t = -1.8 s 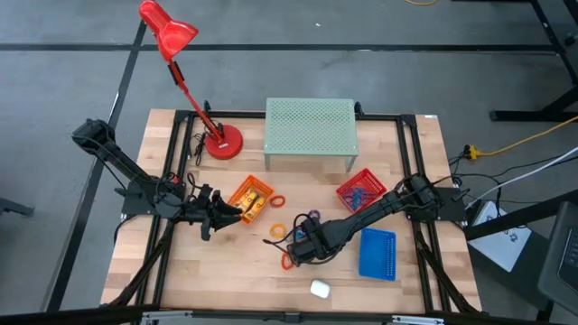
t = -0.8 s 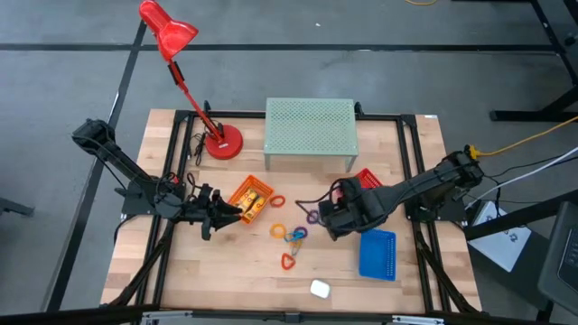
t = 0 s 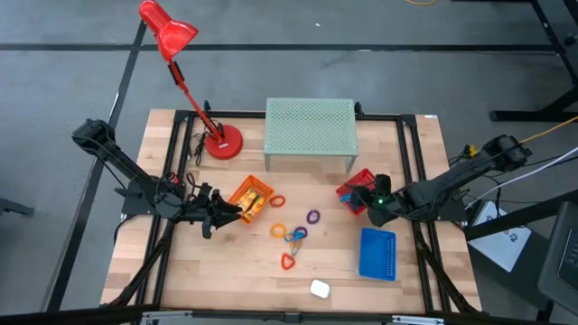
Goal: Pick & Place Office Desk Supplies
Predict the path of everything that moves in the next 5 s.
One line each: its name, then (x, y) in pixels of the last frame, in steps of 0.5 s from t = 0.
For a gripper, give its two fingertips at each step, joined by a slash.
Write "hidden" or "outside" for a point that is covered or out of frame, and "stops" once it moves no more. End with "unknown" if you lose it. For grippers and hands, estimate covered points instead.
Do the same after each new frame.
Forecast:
robot's right gripper: (353, 194)/(353, 194) (358, 195)/(358, 195) (359, 193)/(360, 193) (345, 191)/(352, 193) (350, 179)/(357, 179) (364, 191)/(374, 193) (367, 206)/(379, 207) (361, 193)/(372, 195) (370, 217)/(382, 218) (364, 219)/(373, 220) (367, 220)/(376, 221)

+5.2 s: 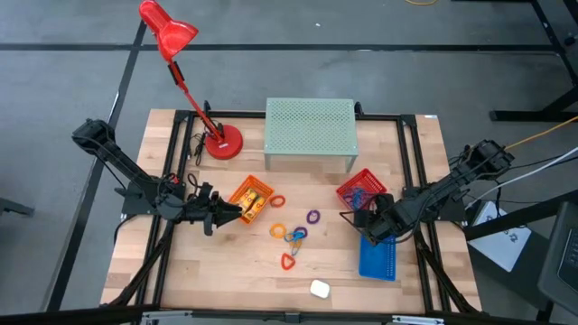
robot's left gripper: (243, 210)/(242, 214) (243, 209)/(242, 214) (243, 209)/(242, 214) (243, 210)/(242, 215) (243, 210)/(242, 215) (243, 211)/(242, 216) (243, 211)/(242, 216) (242, 218)/(240, 223) (253, 223)/(252, 230) (282, 228)/(282, 235) (288, 230)/(288, 238)
robot's right gripper: (369, 220)/(376, 221) (367, 225)/(367, 225) (371, 224)/(371, 224) (364, 216)/(364, 216) (364, 196)/(364, 196) (361, 193)/(361, 193) (357, 194)/(366, 195) (342, 185)/(355, 187) (318, 183)/(329, 182) (324, 167)/(334, 163) (327, 174)/(337, 169)

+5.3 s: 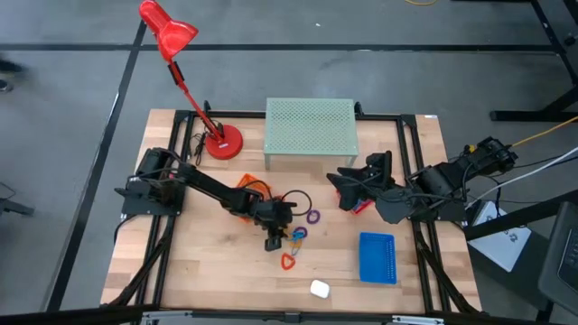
blue rubber band: (294, 236) (294, 236) (294, 236) (294, 236) (299, 233) (313, 216) (332, 200) (352, 204) (359, 195) stops
blue rubber band: (296, 245) (296, 245) (296, 245) (296, 245) (302, 248) (310, 254) stops
robot's left gripper: (289, 229)/(289, 237) (291, 233)/(290, 242) (291, 232)/(290, 236) (290, 234)/(289, 239) (295, 238)/(295, 238) (307, 215)/(307, 215) (335, 198)/(335, 198) (352, 203)/(352, 203) (359, 195)/(359, 195) (356, 190)/(356, 190) (357, 187)/(358, 190)
robot's right gripper: (328, 174)/(338, 169) (328, 175)/(338, 170) (328, 175)/(338, 170) (328, 175)/(338, 170) (328, 174)/(338, 169) (331, 175)/(340, 169) (361, 176)/(369, 162) (418, 211)/(409, 184) (408, 201)/(399, 181) stops

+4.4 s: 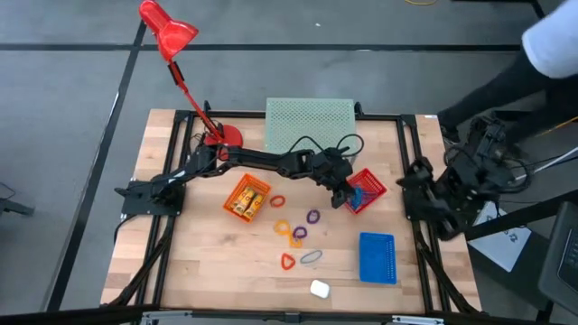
blue rubber band: (311, 257) (311, 257) (311, 257) (311, 257) (311, 257) (311, 257) hidden hidden hidden (312, 256) (341, 248)
robot's left gripper: (357, 192)/(357, 192) (357, 188)/(357, 189) (360, 185)/(361, 193) (362, 171)/(362, 181) (305, 173)/(306, 183) (285, 210)/(287, 218) (313, 251)/(311, 260) (310, 255)/(308, 264) (310, 258)/(308, 267) (307, 259)/(306, 262) (331, 257)/(331, 257)
robot's right gripper: (409, 202)/(399, 183) (408, 203)/(398, 184) (407, 203)/(397, 184) (403, 207)/(394, 188) (402, 212)/(393, 192) (394, 208)/(386, 190) (388, 204)/(382, 186) (375, 211)/(371, 195) (374, 211)/(371, 195) (374, 211)/(371, 195) (386, 207)/(380, 188)

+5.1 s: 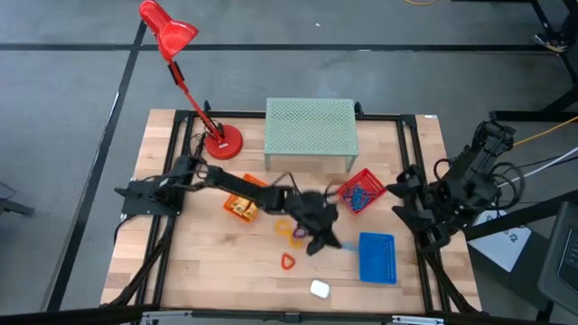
blue rubber band: (348, 246) (357, 185) (366, 188) (365, 192) (364, 196) (363, 196) (361, 197) (360, 197) hidden hidden hidden
robot's left gripper: (341, 249)/(341, 249) (354, 182)/(354, 182) (362, 184)/(362, 184) (363, 190)/(363, 190) (364, 187)/(364, 192) (387, 160)/(387, 166) (332, 140)/(331, 150) (271, 152)/(273, 162) (248, 184)/(248, 190) (250, 203)/(250, 209) (251, 214)/(251, 217)
robot's right gripper: (393, 207)/(387, 187) (395, 204)/(389, 184) (393, 202)/(388, 182) (393, 204)/(386, 185) (392, 204)/(386, 185) (402, 218)/(392, 196) (396, 222)/(387, 199) (360, 204)/(357, 182) (314, 222)/(316, 205) (286, 219)/(286, 203) (295, 217)/(303, 205)

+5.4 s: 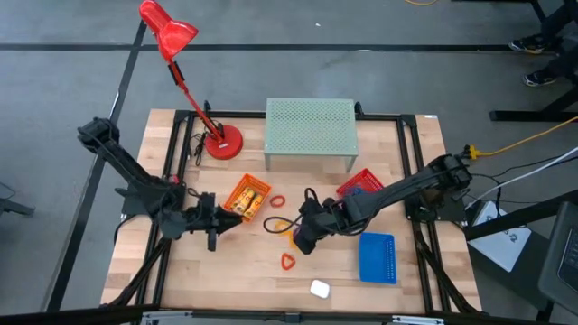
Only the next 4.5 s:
red hair tie: (288, 262) (288, 262) (288, 262) hidden hidden (288, 262) hidden hidden hidden (367, 255)
robot's left gripper: (243, 218)/(243, 221) (234, 227)/(234, 229) (235, 224)/(235, 227) (236, 224)/(235, 227) (236, 224)/(235, 227) (235, 226)/(235, 228) stops
robot's right gripper: (299, 232)/(308, 222) (302, 243)/(307, 230) (300, 269)/(299, 254) (283, 284)/(281, 269) (288, 275)/(288, 260) (288, 270)/(290, 259) (282, 256)/(282, 255) (268, 237)/(268, 236) (338, 235)/(339, 235) (355, 255)/(355, 255)

